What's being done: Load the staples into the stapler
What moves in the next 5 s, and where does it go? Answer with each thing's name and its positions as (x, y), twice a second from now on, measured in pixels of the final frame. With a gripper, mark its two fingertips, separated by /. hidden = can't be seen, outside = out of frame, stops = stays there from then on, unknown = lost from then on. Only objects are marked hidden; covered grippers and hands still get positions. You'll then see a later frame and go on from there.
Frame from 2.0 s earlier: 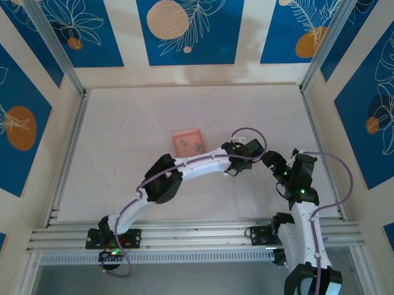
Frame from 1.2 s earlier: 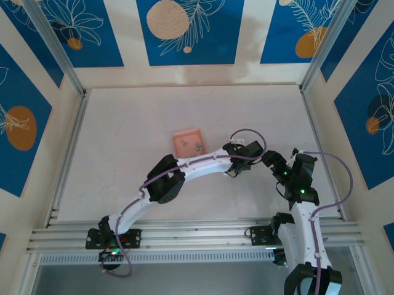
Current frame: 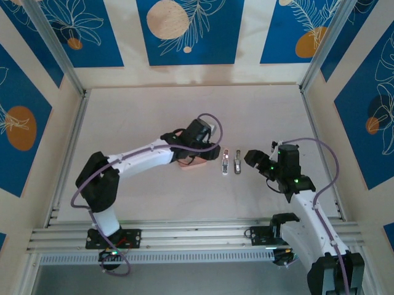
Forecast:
pink tray: (190, 147) (190, 149) (191, 151) (195, 162) stops
robot's left gripper: (206, 148)/(217, 151) (201, 156)/(210, 164) (200, 166)/(209, 174) (203, 180)/(211, 187) (180, 155)/(191, 158) (166, 152)/(178, 151) (160, 153)/(172, 151) (157, 158)/(169, 155) stops
robot's right gripper: (247, 155)/(259, 163) (242, 156)/(253, 162) (240, 155)/(251, 162) (233, 151)/(245, 155) (210, 150)/(223, 151) (193, 159)/(205, 163) (193, 162)/(203, 169) (198, 166)/(204, 172) (196, 165)/(201, 171) (197, 169)/(201, 175) (197, 170)/(199, 173)

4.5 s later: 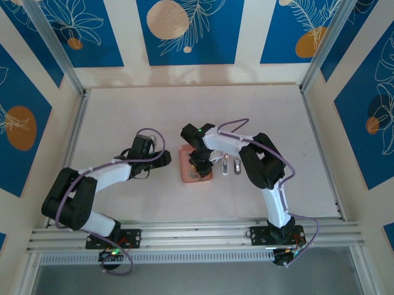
staple strip: (198, 171) (201, 169) (205, 167) (212, 176) (220, 189) (225, 197) (225, 197) (225, 197) (225, 197) (226, 197) (232, 190)
robot's left gripper: (156, 160)/(168, 157) (156, 159)/(168, 156) (156, 158)/(168, 156) (164, 152)/(175, 151) (165, 154)/(176, 155) stops
robot's right gripper: (197, 169)/(201, 175) (197, 170)/(199, 173) (198, 167)/(200, 169) (212, 168)/(215, 169) (225, 193)/(229, 193) (223, 196)/(229, 197) (222, 190)/(229, 191) (223, 192)/(230, 193) (223, 194)/(229, 195) (225, 195)/(229, 196) (227, 193)/(230, 193)

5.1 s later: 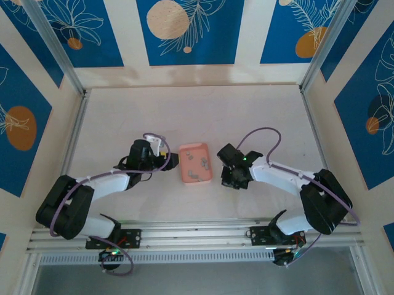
staple strip: (234, 187) hidden hidden hidden hidden hidden hidden hidden hidden (226, 165) (226, 165)
robot's right gripper: (228, 183)/(231, 184) (230, 167)/(233, 167) (225, 161)/(228, 161) (223, 162)/(226, 163) (225, 163)/(228, 164) (225, 164)/(228, 165) (225, 166)/(228, 166) (225, 167)/(230, 168) (225, 165)/(231, 166) (212, 156)/(220, 156) (190, 163)/(199, 163)

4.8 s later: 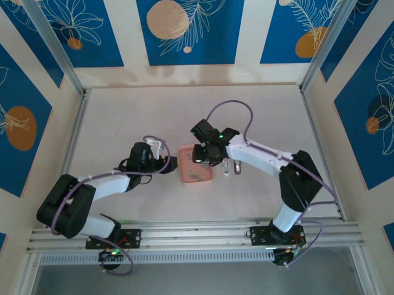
staple strip: (190, 174) (190, 174) (190, 174) (190, 174) (190, 174) (190, 174) (190, 174) (190, 174) (193, 173) (198, 170) (215, 177)
robot's right gripper: (197, 159)/(205, 159) (188, 167)/(196, 167) (186, 172)/(194, 173) (188, 174)/(195, 175) (191, 174)/(196, 175) (190, 172)/(195, 172) (187, 168)/(194, 168) (189, 171)/(194, 171) (190, 171)/(193, 171) (194, 165)/(197, 165) (214, 171)/(217, 171)

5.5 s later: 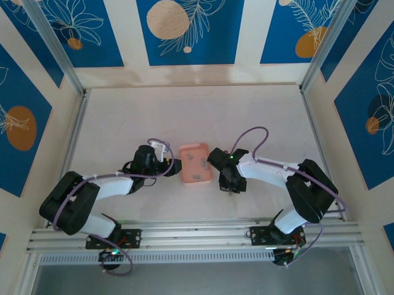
robot's right gripper: (230, 189)/(234, 190) (229, 193)/(235, 194) (229, 190)/(235, 192) (229, 194)/(235, 195) (230, 195)/(235, 196) (230, 195)/(234, 196) (234, 187)/(238, 188) (243, 159)/(246, 159) (238, 161)/(241, 161) (236, 163)/(239, 163) (238, 165)/(241, 165)

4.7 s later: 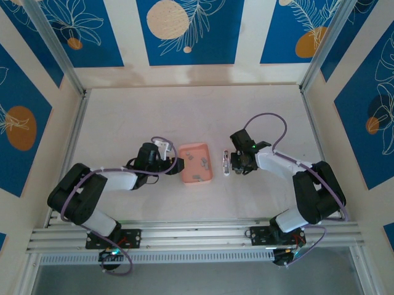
robot's right gripper: (237, 164)/(241, 165) (237, 166)/(241, 166) (234, 165)/(237, 165) (238, 163)/(241, 164) (237, 162)/(241, 162) (237, 163)/(241, 164) (237, 165)/(240, 166) (237, 167)/(241, 168) (238, 164)/(244, 165) (243, 167)/(248, 170) (239, 167)/(243, 170)

